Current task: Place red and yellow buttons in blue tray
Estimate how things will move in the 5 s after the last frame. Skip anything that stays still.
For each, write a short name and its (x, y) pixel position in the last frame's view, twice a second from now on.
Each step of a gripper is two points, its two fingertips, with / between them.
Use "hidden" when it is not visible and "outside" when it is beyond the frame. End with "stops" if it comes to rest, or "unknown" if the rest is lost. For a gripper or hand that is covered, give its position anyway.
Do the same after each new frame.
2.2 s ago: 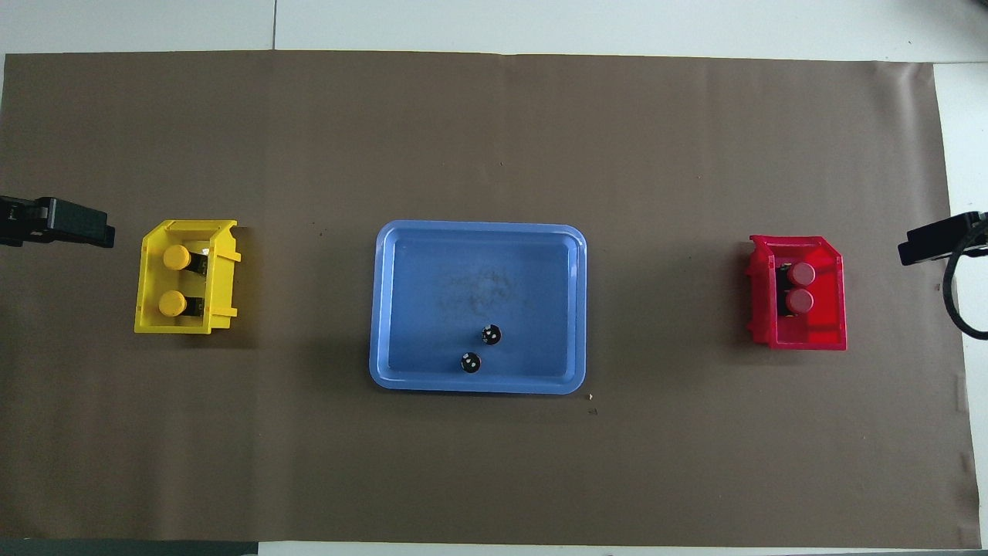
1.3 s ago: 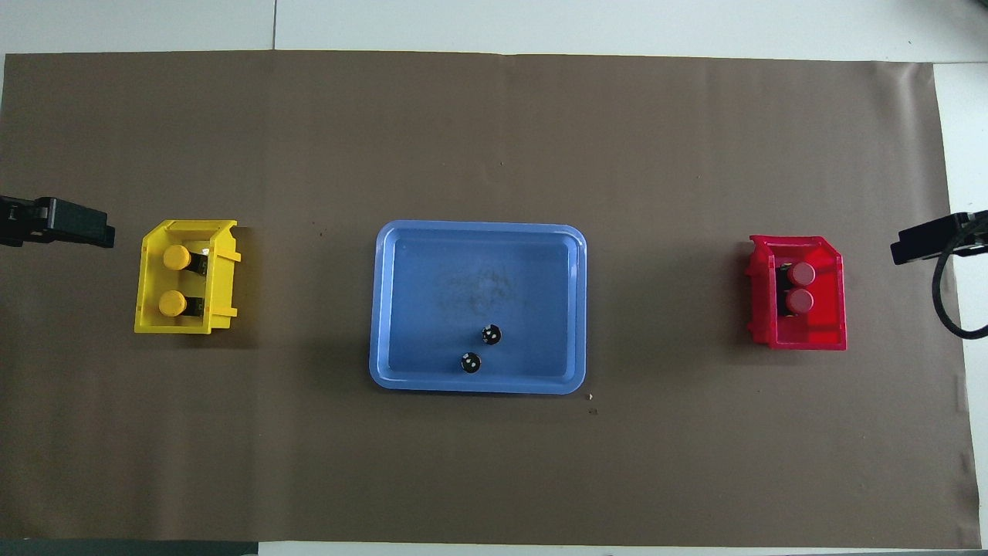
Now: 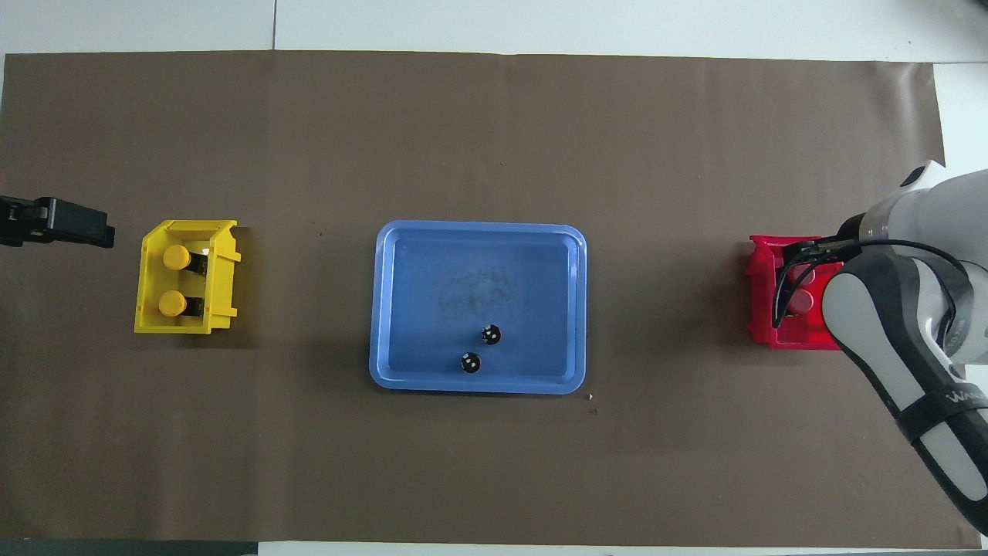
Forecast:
red push button: (797, 275) (797, 275) (797, 275) (720, 258) (627, 237) hidden hidden hidden (491, 286) stops
yellow push button: (185, 259) (185, 259) (185, 259) (185, 259) (185, 259) (185, 259) (185, 259) (185, 259) (185, 259) (182, 254) (197, 233)
robot's left gripper: (103, 236)/(16, 236) (103, 236)/(16, 236) (107, 237)/(21, 237) (94, 239)/(7, 243) (142, 231)/(70, 235) (173, 234)/(128, 238) (190, 243)/(148, 247) (194, 249)/(153, 253) (197, 258)/(162, 262) (185, 253)/(160, 256) (197, 226)/(167, 229)
robot's right gripper: (830, 253)/(788, 257) (823, 263)/(782, 267) (812, 271)/(780, 275) (841, 242)/(814, 246) (685, 218)/(655, 219) (519, 259)/(492, 256) (503, 282)/(479, 279) (516, 281)/(471, 275) (694, 225)/(637, 221) (870, 285)/(820, 291) (846, 294)/(801, 299)

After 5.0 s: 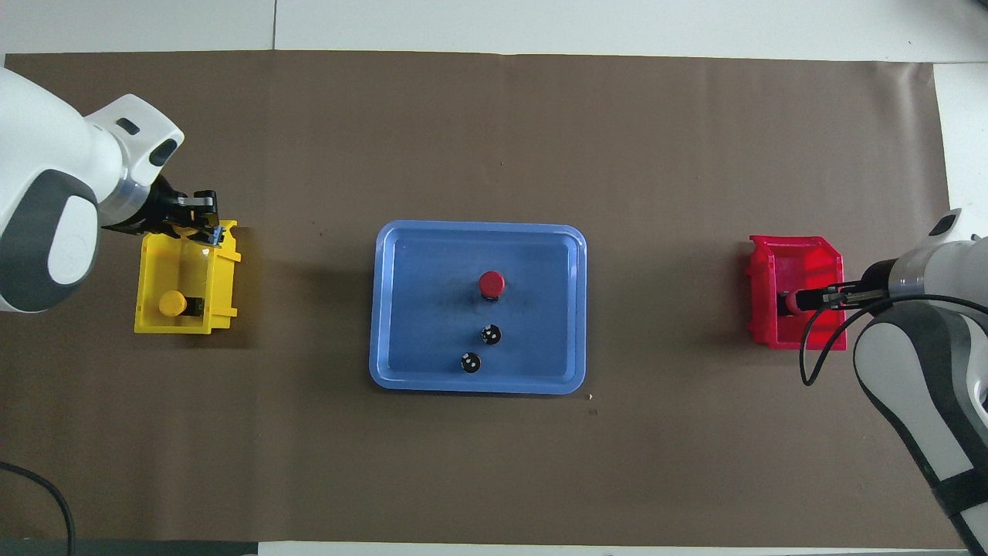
red push button: (795, 301) (795, 301) (795, 301) (802, 295) (814, 285) (747, 266) (589, 256) (539, 283) stops
yellow push button: (198, 232) hidden hidden hidden hidden (446, 276) stops
robot's left gripper: (207, 225)/(177, 229) (401, 247)/(376, 254) (447, 270)/(424, 277) (455, 273)/(432, 280) (468, 270)/(421, 284) (404, 229)/(343, 249) (233, 241)/(166, 242) (182, 286)/(132, 288) (185, 293)/(137, 295) (194, 299)/(150, 301) (183, 295)/(157, 296)
robot's right gripper: (845, 293)/(801, 298) (830, 289)/(789, 294) (821, 292)/(781, 297) (818, 295)/(781, 299) (815, 293)/(791, 297) (829, 243)/(801, 247) (570, 254)/(542, 252) (558, 273)/(534, 271) (559, 283)/(527, 280) (697, 213)/(628, 202) (959, 248)/(867, 240)

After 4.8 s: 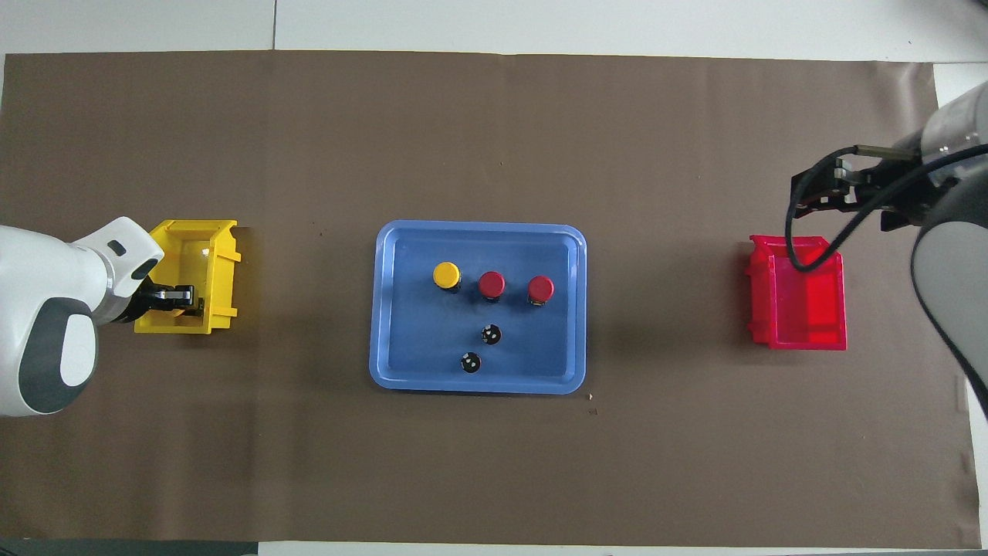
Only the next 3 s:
yellow push button: (181, 304) (168, 271) (332, 270) (402, 278) stops
robot's left gripper: (187, 301)/(162, 302) (164, 258)/(134, 261) (367, 262)/(340, 268) (407, 269)/(383, 275) (416, 267)/(384, 275) (412, 245)/(362, 259) (308, 205)/(242, 214)
robot's right gripper: (885, 221)/(801, 210) outside/(924, 255) outside/(953, 259) outside/(948, 262) outside/(948, 263) outside/(944, 267) outside/(937, 268)

